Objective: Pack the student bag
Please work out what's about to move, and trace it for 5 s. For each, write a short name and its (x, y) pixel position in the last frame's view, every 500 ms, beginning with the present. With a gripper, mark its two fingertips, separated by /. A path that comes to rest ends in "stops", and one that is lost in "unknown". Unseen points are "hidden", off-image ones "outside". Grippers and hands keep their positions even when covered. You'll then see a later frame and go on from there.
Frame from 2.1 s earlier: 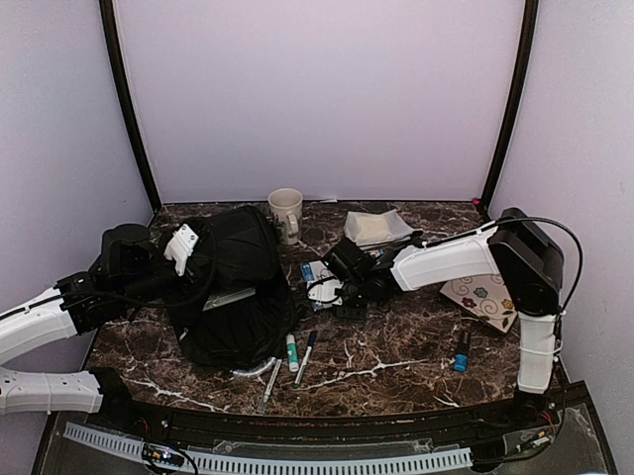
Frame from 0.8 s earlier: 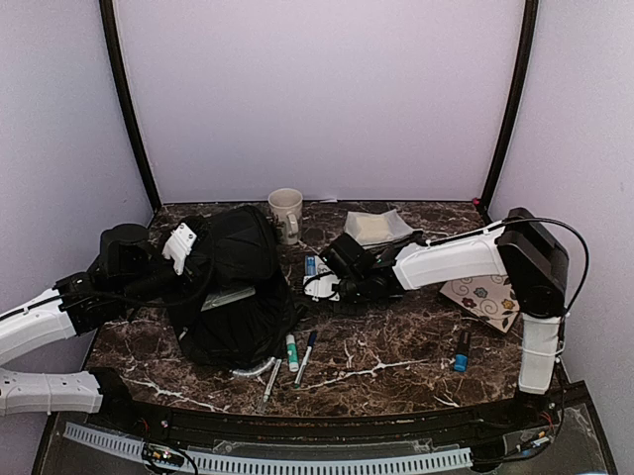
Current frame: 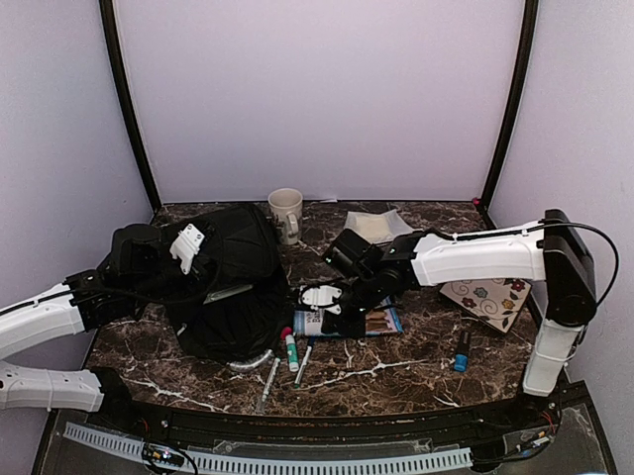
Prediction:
book with dogs on the cover: (348, 311) (346, 318) (346, 321) (346, 321) (346, 321) (346, 320) (354, 319) (358, 318) (365, 306) (335, 228) (314, 202)
robot's left gripper: (214, 260)/(214, 261) (203, 247)/(219, 259) (243, 251)/(265, 260) (309, 340)/(337, 347) (321, 352)/(349, 346) (328, 353)/(354, 341) (331, 338)/(352, 328) (332, 330)/(343, 325) (349, 311)/(350, 310) (337, 260)/(338, 260) (283, 208)/(284, 208)
robot's right gripper: (324, 331)/(324, 331) (298, 338)/(300, 330) (349, 284)/(358, 272) (352, 295)/(362, 284) (352, 297)/(361, 287) (355, 302)/(364, 293) (373, 313)/(381, 304) (374, 314)/(383, 304) (389, 306)/(398, 296) (412, 253)/(425, 236) (387, 190)/(394, 175)

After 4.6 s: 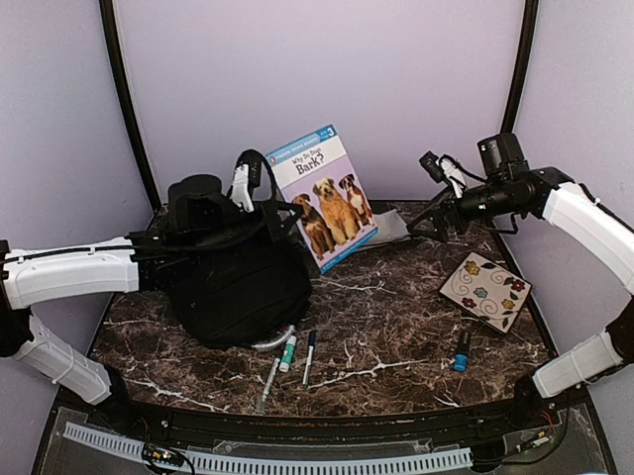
book with dogs on the cover: (322, 198) (311, 203) (312, 198) (313, 196) (339, 212) (364, 228) (390, 244) (391, 243) (389, 244) (376, 245) (327, 274)
robot's left gripper: (303, 213)/(304, 213) (282, 209)/(283, 209) (281, 200)/(281, 200) (279, 203)/(279, 203) (264, 214)/(276, 213) (257, 268)/(273, 281) (242, 288)/(257, 309) (232, 304)/(247, 326) (239, 314)/(249, 328) (239, 303)/(239, 303) (220, 253)/(220, 253)
robot's right gripper: (408, 228)/(425, 209) (369, 203)/(373, 190) (346, 215)/(343, 208) (341, 216)/(340, 215) (352, 218)/(352, 218) (408, 249)/(408, 249) (416, 270)/(416, 269) (414, 265)/(415, 265) (414, 267)/(415, 267) (401, 257)/(402, 256) (353, 295)/(353, 294)

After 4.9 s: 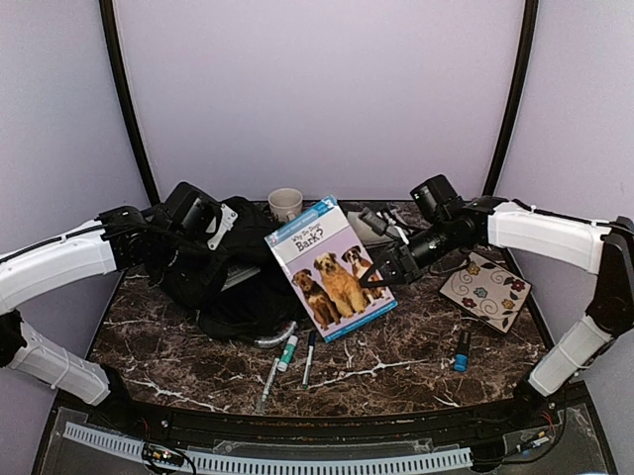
book with dogs on the cover: (331, 269) (293, 315) (264, 329) (248, 318) (240, 307) (237, 304) (241, 310) (245, 311) stops
robot's right gripper: (362, 283)/(362, 282) (321, 333)/(321, 333) (282, 324)/(282, 324) (268, 321)/(269, 322) (261, 310)/(261, 311) (255, 306)/(259, 311) (252, 318)/(268, 326) (261, 327)/(282, 324) (273, 343)/(291, 326) (269, 360)/(267, 332) (275, 354)/(272, 331)

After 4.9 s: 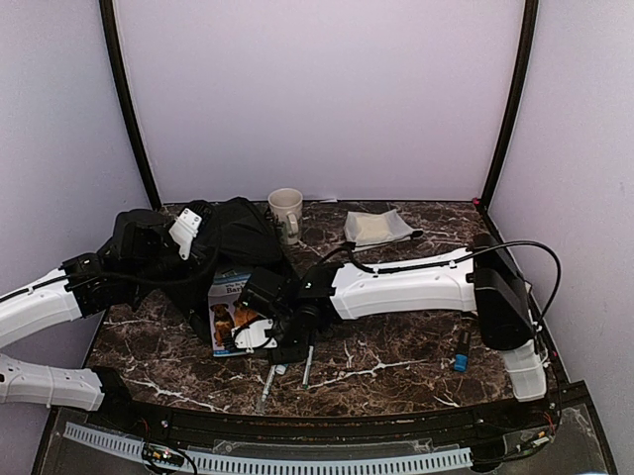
book with dogs on the cover: (247, 311) (244, 293) (241, 281) (240, 278) (240, 278) (238, 273) (235, 267) (231, 263) stops
robot's left gripper: (212, 252)/(212, 252) (212, 252)/(212, 252) (212, 252)/(212, 252) (212, 252)/(212, 252) (214, 253)/(214, 253) (214, 253)/(214, 253) (214, 253)/(214, 253) (214, 253)/(214, 253) (212, 252)/(213, 252) (211, 255)/(211, 255) (216, 274)/(216, 274)
robot's right gripper: (275, 360)/(271, 335) (267, 327)/(267, 309) (261, 305)/(261, 289) (253, 298)/(252, 285) (257, 307)/(256, 290) (264, 304)/(262, 289) (253, 284)/(253, 277) (258, 292)/(257, 280) (263, 317)/(259, 299) (360, 281)/(363, 266) (409, 240)/(418, 228)

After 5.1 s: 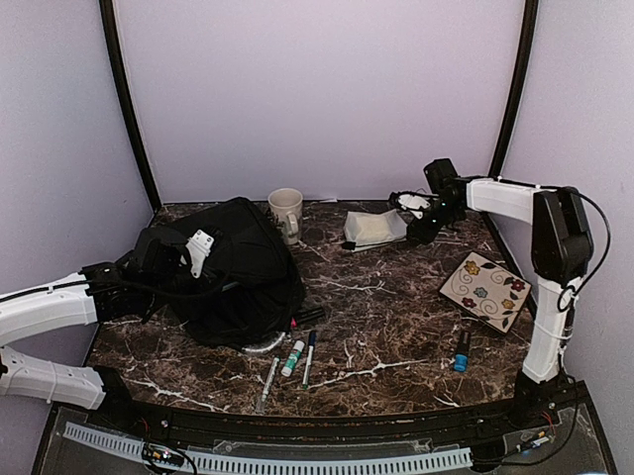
white zippered pencil pouch: (378, 229) (378, 229) (377, 230) (372, 230) (374, 240) (377, 253) (378, 256) (378, 256) (380, 280) (390, 303) (392, 317)
robot's right gripper: (408, 239)/(416, 227) (401, 240)/(409, 228) (399, 245)/(406, 234) (397, 240)/(397, 239) (393, 258)/(393, 258) (399, 274)/(403, 266) (388, 278)/(392, 266) (390, 269)/(390, 269) (387, 256)/(387, 256) (378, 291)/(382, 255) (390, 325)/(384, 288)

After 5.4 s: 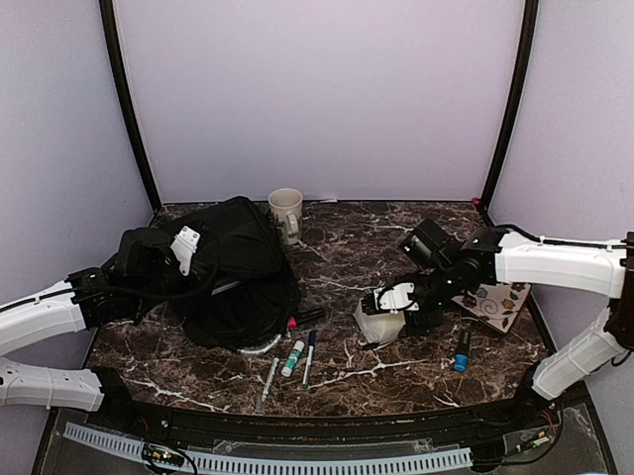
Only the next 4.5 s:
white zippered pencil pouch: (391, 319) (391, 317) (391, 316) (389, 315) (378, 319) (360, 320) (346, 318) (341, 324) (337, 331) (340, 333)
black highlighter with pink cap: (306, 317) (304, 317) (303, 317) (303, 317) (303, 317) (302, 317) (300, 319) (296, 320) stops
robot's right gripper: (400, 336)/(395, 301) (405, 339)/(402, 322) (399, 338)/(397, 322) (396, 331)/(396, 330) (366, 310)/(366, 309) (335, 298)/(335, 297) (338, 322)/(339, 298) (348, 355)/(348, 314) (334, 352)/(335, 315) (333, 336)/(335, 317)

